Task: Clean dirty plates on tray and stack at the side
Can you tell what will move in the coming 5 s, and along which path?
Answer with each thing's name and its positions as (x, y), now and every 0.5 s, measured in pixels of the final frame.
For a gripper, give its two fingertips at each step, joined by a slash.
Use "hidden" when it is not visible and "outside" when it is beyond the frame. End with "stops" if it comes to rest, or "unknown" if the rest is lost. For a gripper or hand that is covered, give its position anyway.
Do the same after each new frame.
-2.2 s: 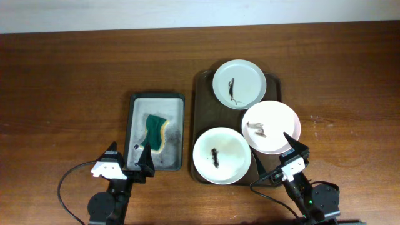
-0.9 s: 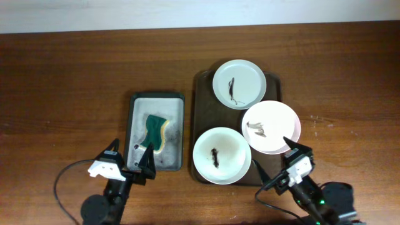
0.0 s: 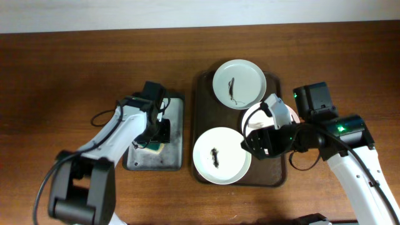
green and yellow sponge: (153, 140) (152, 136) (165, 128) (177, 120) (189, 112) (217, 135) (214, 139) (222, 140) (231, 144) (193, 135) (153, 117)
cream white plate: (222, 156) (222, 156) (223, 150) (224, 144) (225, 138) (226, 138) (225, 137) (229, 137) (231, 138) (224, 141) (235, 137)
pale pink plate: (271, 127) (271, 127) (274, 125) (278, 124) (281, 122) (281, 121) (282, 121) (285, 119) (289, 118) stops
robot's left gripper: (152, 140)/(167, 139) (146, 129)/(167, 127) (153, 137)/(153, 137) (159, 113)/(159, 113) (188, 108)/(188, 108) (230, 143)/(230, 143) (200, 133)/(200, 133) (231, 136)/(231, 136) (236, 149)/(236, 149) (196, 133)/(196, 133) (149, 122)/(149, 122)
robot's right gripper: (242, 145)/(262, 139) (247, 147)/(269, 141) (254, 144)/(274, 143) (246, 154)/(254, 153) (252, 143)/(252, 143) (253, 144)/(253, 144) (250, 146)/(250, 146) (259, 146)/(259, 146) (257, 147)/(257, 147) (252, 148)/(252, 148) (258, 132)/(258, 132)

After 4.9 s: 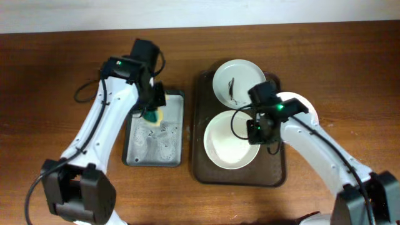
green and yellow sponge: (154, 113) (148, 131) (152, 140) stops
cream white plate: (232, 139) (248, 127) (235, 115) (233, 112) (238, 112) (251, 110) (301, 112) (363, 118) (354, 127) stops
robot's left gripper: (153, 107)/(153, 107) (145, 129)/(150, 128) (143, 130)/(152, 128) (142, 130)/(153, 128) (142, 130)/(153, 128) (142, 131)/(153, 129) (141, 132)/(153, 129) (141, 133)/(154, 130) stops
robot's right gripper: (259, 136)/(259, 136) (273, 117)/(273, 117) (258, 117)/(258, 117) (258, 116)/(258, 116) (262, 115)/(262, 115) (265, 117)/(265, 117) (354, 109)/(354, 109) (370, 141)/(375, 152) (316, 106)/(330, 118) (309, 131)/(324, 139) (305, 137)/(305, 137)

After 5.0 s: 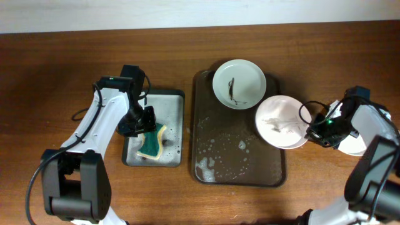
green and yellow sponge: (152, 141) (152, 141) (152, 143) (152, 145) (152, 148) (178, 118) (203, 126) (222, 140) (238, 152) (233, 152) (220, 144)
pale pink plate: (284, 122) (238, 146) (236, 146) (236, 146) (236, 146) (236, 146) (236, 146) (233, 149) (231, 152) (231, 150) (233, 145)
robot's left gripper: (140, 135)/(154, 132) (140, 135)/(153, 131) (153, 137)/(170, 135) (150, 133)/(167, 131) (154, 144)/(154, 144) (178, 116)/(178, 116) (204, 123)/(204, 123) (214, 122)/(214, 122) (243, 152)/(243, 152) (227, 150)/(227, 150) (225, 142)/(225, 142)
robot's right gripper: (305, 137)/(305, 137) (263, 155)/(264, 156) (268, 121)/(280, 122) (270, 128)/(282, 129) (270, 129)/(283, 130) (263, 138)/(270, 138) (258, 151)/(268, 151) (257, 160)/(258, 160) (257, 154)/(257, 154) (255, 153)/(255, 153) (258, 150)/(258, 150)

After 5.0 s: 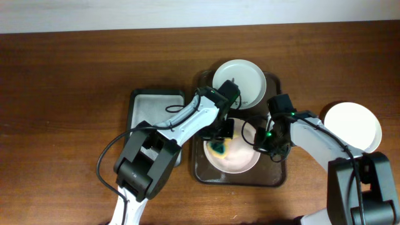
green and yellow sponge: (220, 144) (236, 159) (231, 148) (231, 141) (235, 139) (240, 137) (238, 138) (231, 141) (215, 126) (173, 116) (154, 128)
pale pink plate: (233, 145) (232, 146) (236, 139) (238, 136) (236, 142) (233, 147) (233, 148) (233, 146) (234, 149) (242, 137) (245, 122)
robot's left gripper: (225, 142)/(225, 142) (239, 158)/(239, 158) (220, 143)/(220, 143) (245, 135)/(245, 135) (258, 130)/(258, 130) (250, 143)/(250, 143) (233, 141)/(233, 141) (240, 155)/(240, 155) (209, 128)/(209, 128) (160, 107)/(160, 107) (151, 128)/(153, 128)
robot's right gripper: (258, 150)/(258, 150) (258, 150)/(259, 150) (256, 149)/(256, 149) (263, 145)/(263, 146) (265, 147)/(265, 147) (260, 151)/(260, 151) (258, 149)/(258, 149) (259, 149)/(259, 149) (258, 149)/(258, 149) (274, 134)/(274, 134) (276, 119)/(276, 119)

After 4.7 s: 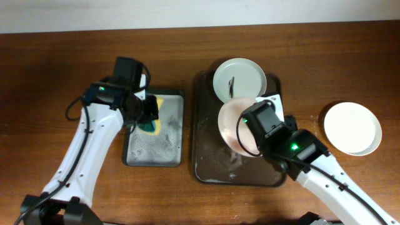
green and yellow sponge: (151, 117) (157, 135) stops
pale pink plate: (246, 127) (244, 119) (243, 122) (253, 119) (256, 119) (250, 124) (270, 127) (328, 127) (353, 128) stops
pale blue-grey plate: (240, 83) (240, 83) (240, 83) (240, 83) (240, 83) (240, 83) (240, 83) (240, 83) (240, 83) (240, 85) (241, 92)
robot's left gripper: (150, 115)/(150, 115) (145, 129)/(157, 127) (143, 121)/(162, 118) (142, 121)/(163, 118) (142, 121)/(163, 118) (142, 123)/(163, 120) (142, 123)/(163, 120) (145, 124)/(166, 120) stops
robot's right gripper: (276, 123)/(276, 123) (271, 121)/(271, 121) (266, 121)/(267, 121) (277, 113)/(277, 113) (274, 115)/(274, 115) (277, 120)/(277, 120) (297, 117)/(297, 117) (376, 146)/(376, 146) (330, 92)/(338, 101) (264, 78)/(276, 77) (265, 92)/(265, 92)

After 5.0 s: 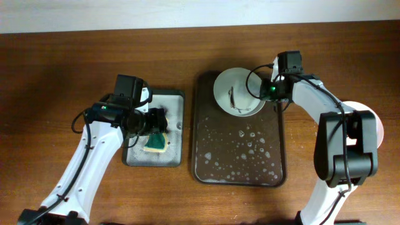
green and yellow sponge: (156, 137) (156, 137) (156, 137) (157, 138) (156, 139) (191, 109) (222, 109) (238, 117) (233, 125) (235, 115) (224, 116)
pale blue-grey plate: (241, 92) (242, 107) (242, 117) (242, 117) (242, 117) (242, 117) (245, 117) (245, 117) (242, 118) (240, 118) (236, 122)
robot's left gripper: (144, 127)/(166, 123) (144, 127)/(166, 123) (147, 125)/(164, 122) (159, 136)/(159, 136) (159, 133)/(159, 133) (183, 102)/(183, 102) (227, 111)/(227, 111) (236, 107)/(236, 107) (236, 125)/(236, 125) (232, 111)/(232, 111) (233, 113)/(233, 113)
robot's right gripper: (265, 94)/(265, 94) (252, 122)/(267, 129) (271, 101)/(288, 102) (270, 112)/(287, 112) (276, 113)/(295, 113) (270, 111)/(281, 113) (269, 119)/(272, 119) (268, 121)/(269, 121) (266, 124)/(266, 124) (263, 126)/(263, 126) (260, 125)/(260, 125)

